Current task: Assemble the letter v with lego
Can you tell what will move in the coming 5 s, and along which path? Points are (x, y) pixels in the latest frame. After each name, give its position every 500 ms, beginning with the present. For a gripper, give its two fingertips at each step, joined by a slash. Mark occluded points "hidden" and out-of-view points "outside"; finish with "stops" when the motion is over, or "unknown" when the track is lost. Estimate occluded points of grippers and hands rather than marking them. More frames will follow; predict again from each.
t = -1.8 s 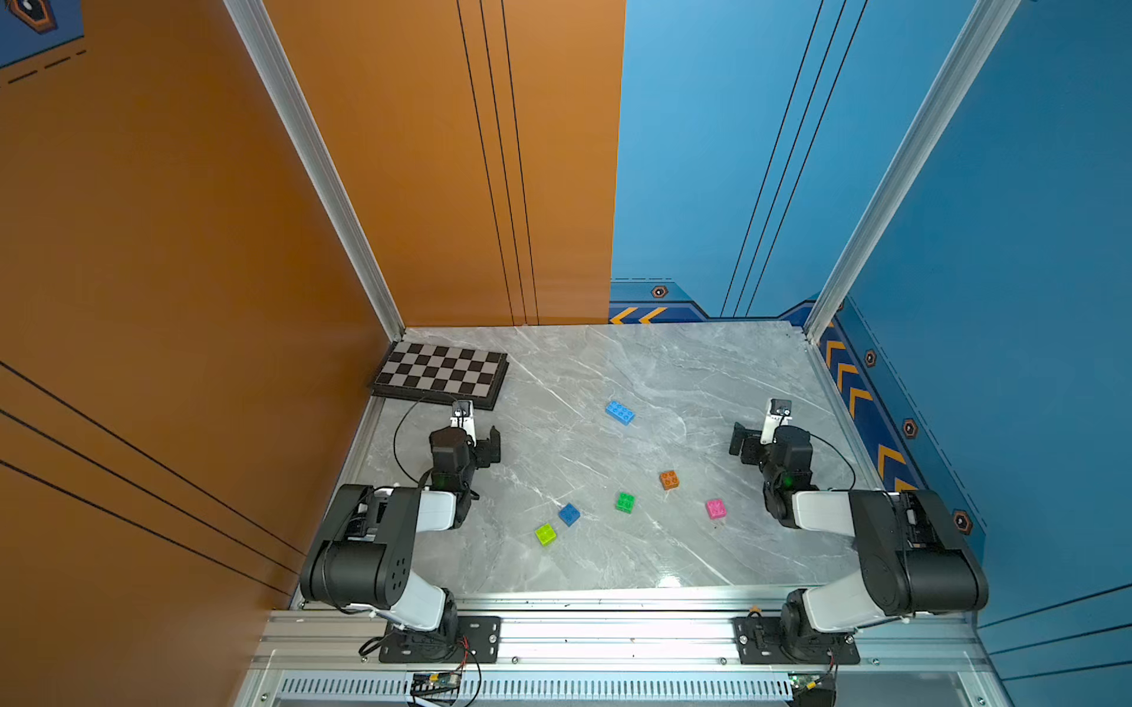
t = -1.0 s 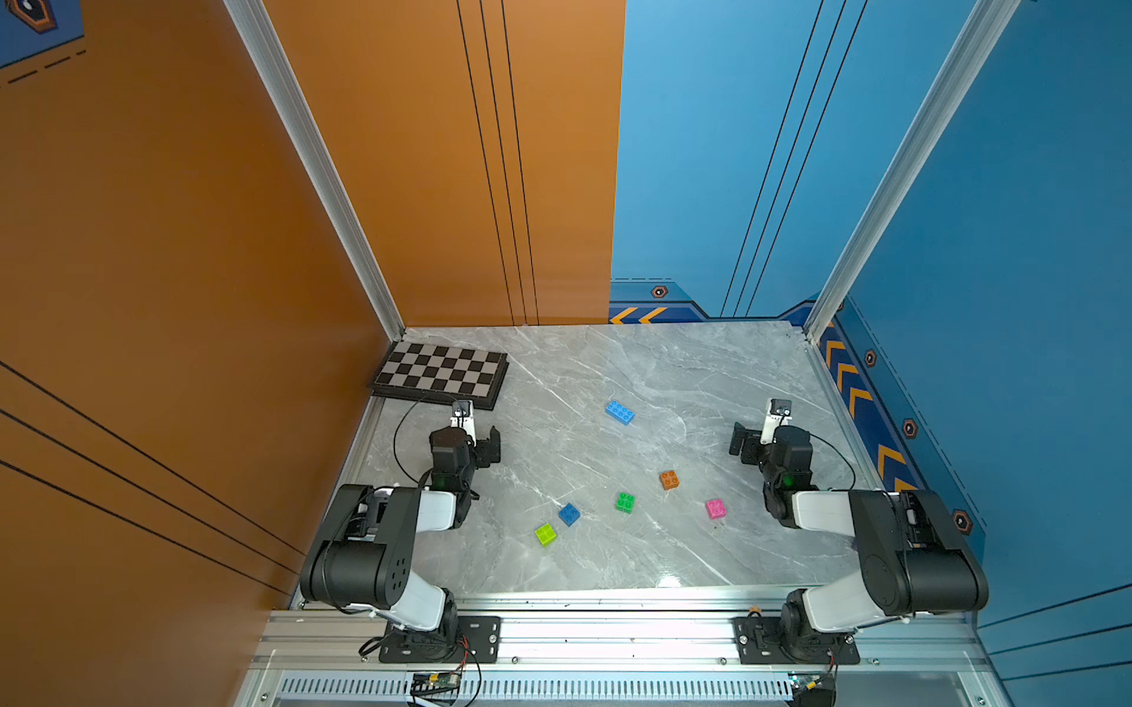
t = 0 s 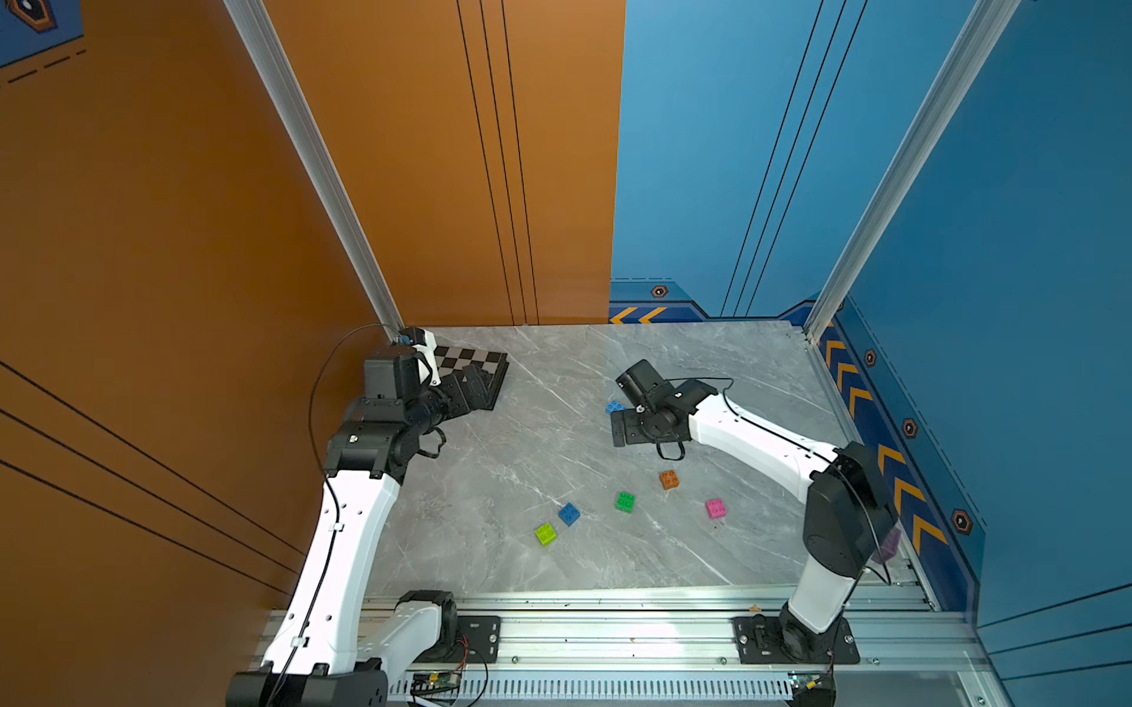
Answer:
robot's left gripper: (443, 391)/(488, 376) (442, 413)/(488, 404) (460, 418)/(504, 409) (463, 423)/(507, 414) (460, 422)/(505, 415) (444, 426)/(490, 417) (441, 426)/(487, 417) stops
robot's right gripper: (618, 433)/(662, 429) (595, 449)/(637, 432) (630, 455)/(673, 433) (676, 443)/(725, 436) (625, 436)/(663, 437) (597, 422)/(629, 430) (593, 404)/(627, 412) (596, 399)/(624, 405) (600, 408)/(625, 409) (645, 442)/(674, 436) (651, 483)/(677, 475)

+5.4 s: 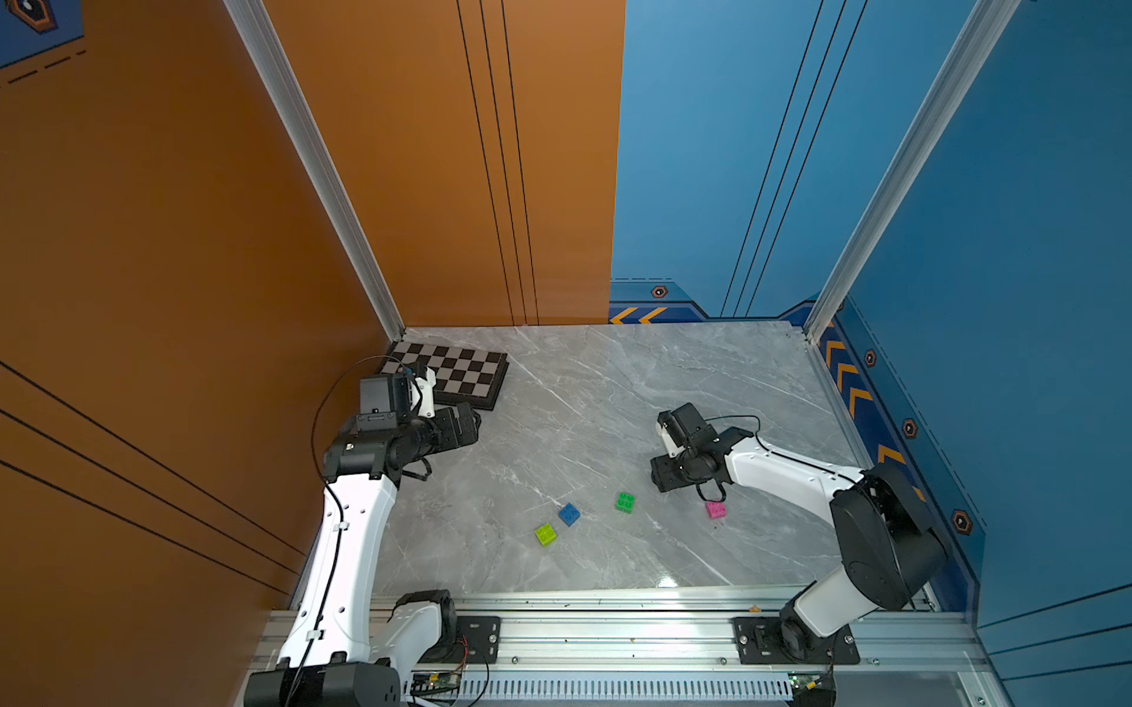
robot's left gripper: (434, 431)/(479, 419) (433, 431)/(477, 419) (432, 431)/(477, 419) (432, 431)/(477, 419) (431, 431)/(476, 419) (431, 431)/(476, 419) (431, 431)/(476, 419) (442, 439)/(482, 421) (531, 457)/(568, 441) (595, 465)/(621, 457) (604, 470)/(627, 463)
robot's right gripper: (654, 478)/(679, 471) (652, 477)/(677, 469) (656, 480)/(682, 472) (654, 480)/(680, 472) (654, 479)/(680, 472) (646, 474)/(674, 470) (612, 459)/(639, 458) (609, 467)/(644, 466) (657, 464)/(695, 469) (716, 502)/(751, 513) (705, 503)/(731, 511)

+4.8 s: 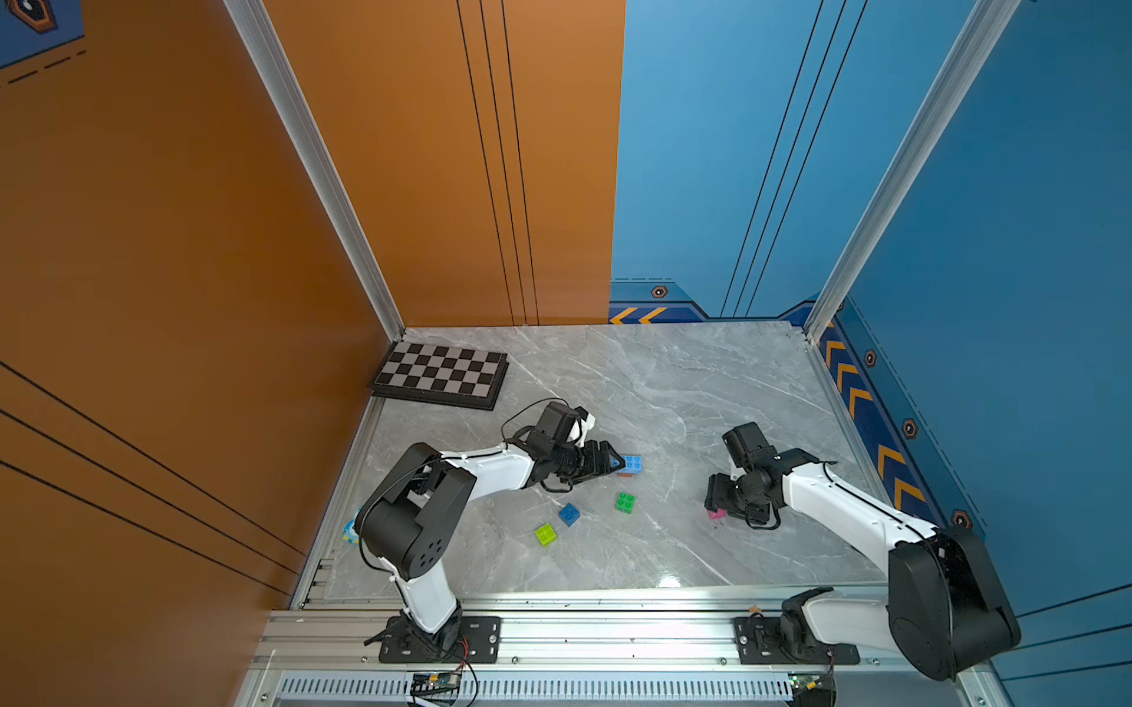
robot's right gripper: (706, 505)/(736, 513) (703, 509)/(727, 514) (696, 505)/(710, 508) (657, 469)/(671, 470) (641, 462)/(656, 463) (641, 463)/(655, 465) (633, 465)/(648, 468) (648, 465)/(662, 468) (679, 491)/(693, 495) stops

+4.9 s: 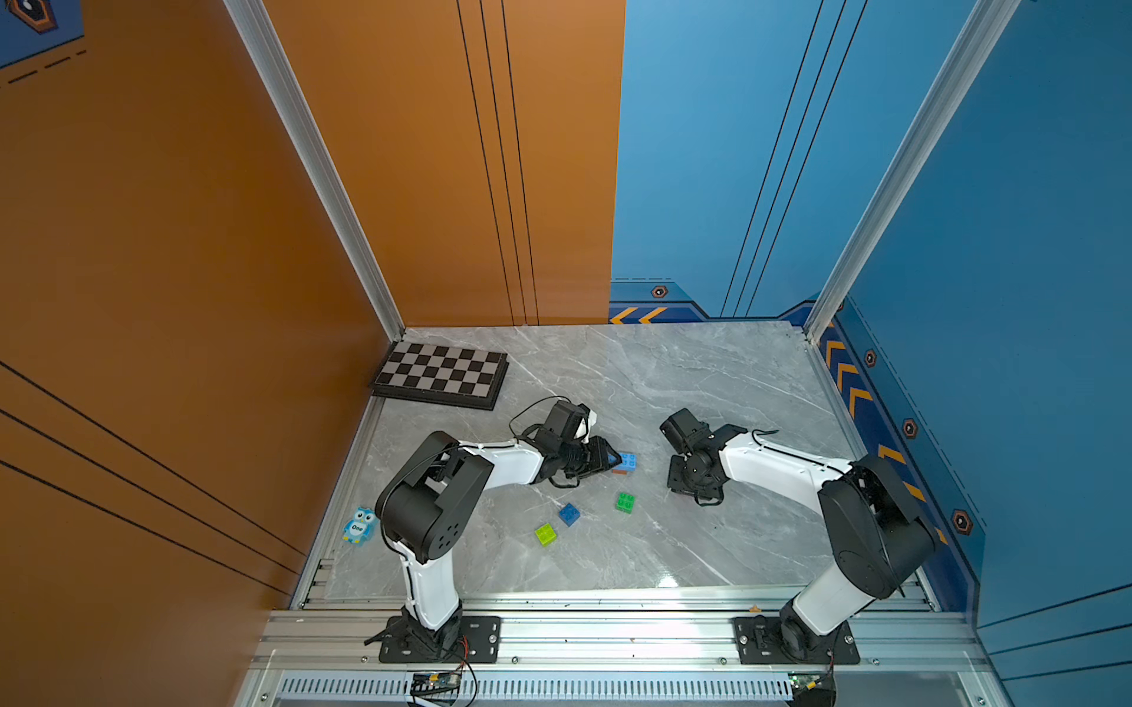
robot's right gripper: (678, 486)/(693, 490) (678, 485)/(692, 487) (655, 460)/(669, 463) (628, 456)/(642, 458) (628, 455)/(642, 457) (628, 455)/(642, 457) (630, 458)/(643, 460) (629, 458)/(643, 460) (626, 458)/(644, 461) (627, 447)/(659, 460) (633, 454)/(647, 473)

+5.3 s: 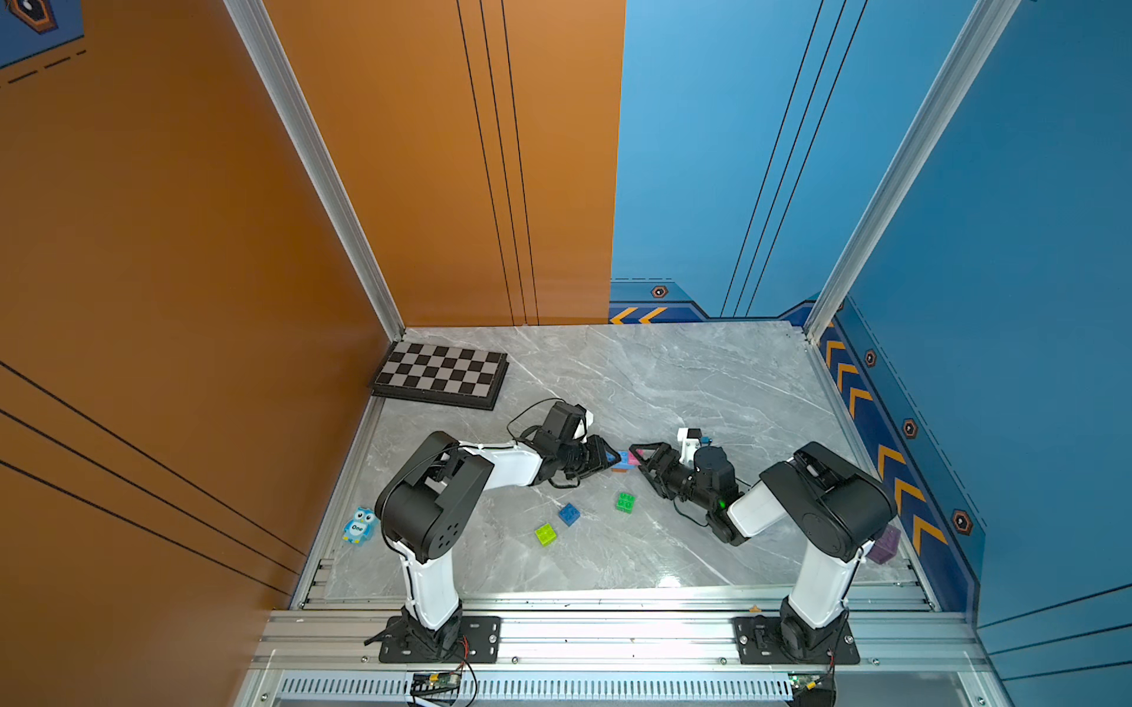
robot's left gripper: (607, 464)/(619, 459) (607, 463)/(619, 458) (606, 462)/(618, 456) (572, 462)/(593, 449) (557, 495)/(586, 495) (549, 509)/(578, 519) (558, 511)/(574, 517) (564, 502)/(578, 505) (592, 458)/(607, 456) stops

